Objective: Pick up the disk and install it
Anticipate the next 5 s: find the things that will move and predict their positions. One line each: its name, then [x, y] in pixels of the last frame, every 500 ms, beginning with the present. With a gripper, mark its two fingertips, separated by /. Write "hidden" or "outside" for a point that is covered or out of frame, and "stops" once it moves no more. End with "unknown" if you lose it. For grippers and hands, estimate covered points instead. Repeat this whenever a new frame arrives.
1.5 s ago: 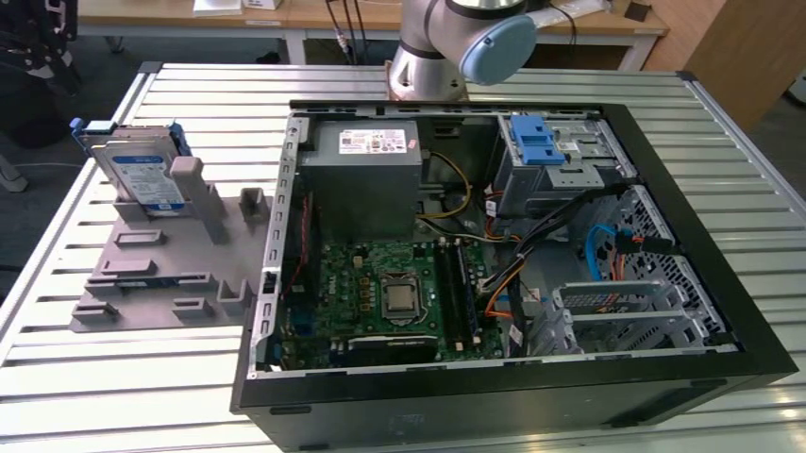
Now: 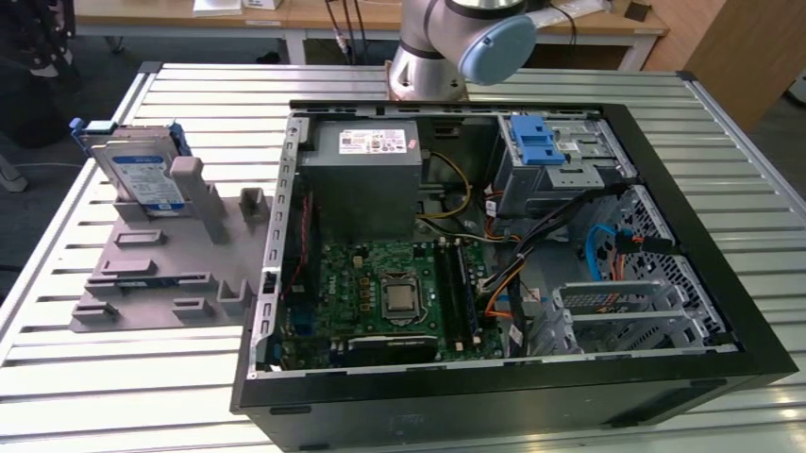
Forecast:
gripper: [77, 94]/[77, 95] [87, 93]/[80, 100] [94, 91]/[76, 112] [96, 94]/[79, 118] [99, 101]/[83, 125] [103, 106]/[87, 131] [107, 112]/[91, 136] [110, 115]/[95, 139] [112, 115]/[95, 143] [113, 120]/[96, 148] [113, 124]/[98, 152]

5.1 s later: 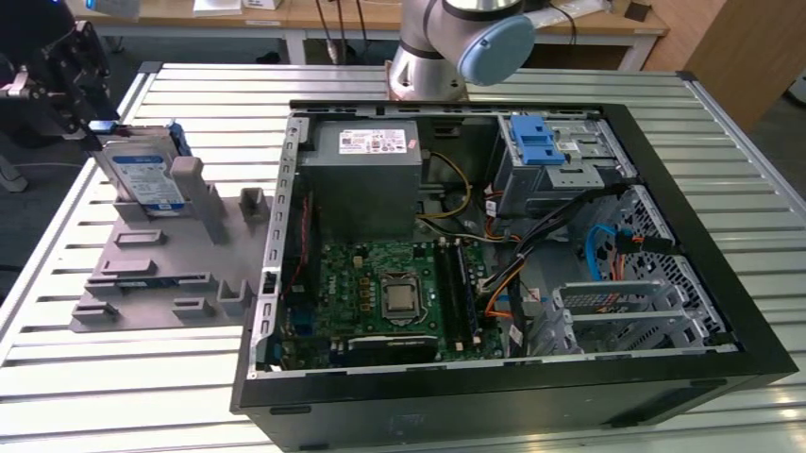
gripper: [114, 124]/[98, 153] [115, 128]/[100, 156] [116, 132]/[102, 160] [117, 137]/[105, 161] [119, 139]/[106, 162] [123, 143]/[111, 166] stops

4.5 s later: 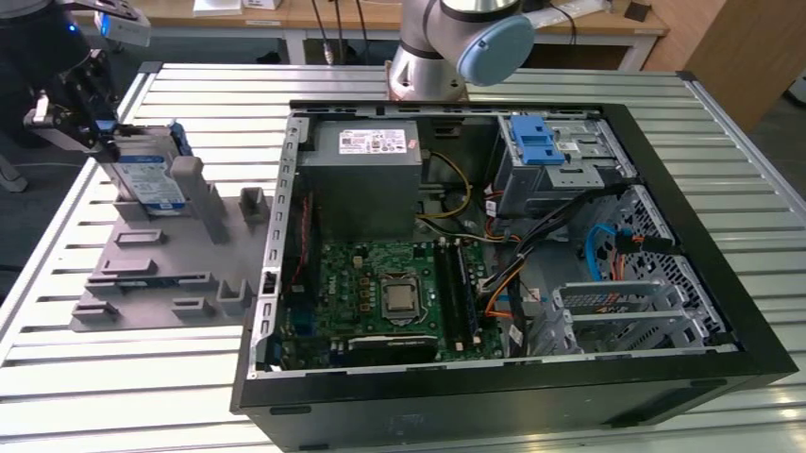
hard disk in blue caddy: [147, 169] [146, 167] [145, 164] [144, 162] [143, 160] [140, 157] [139, 152] [136, 149] [134, 146] [132, 142] [130, 139]
gripper: [122, 146]/[112, 165] [121, 148]/[114, 163] [120, 146]/[112, 161] [118, 143]/[110, 158] [116, 140]/[108, 155] [113, 136]/[105, 151] [111, 132]/[103, 147] [108, 127]/[100, 142] [106, 124]/[97, 139] [103, 120]/[95, 135] [101, 116]/[92, 131]

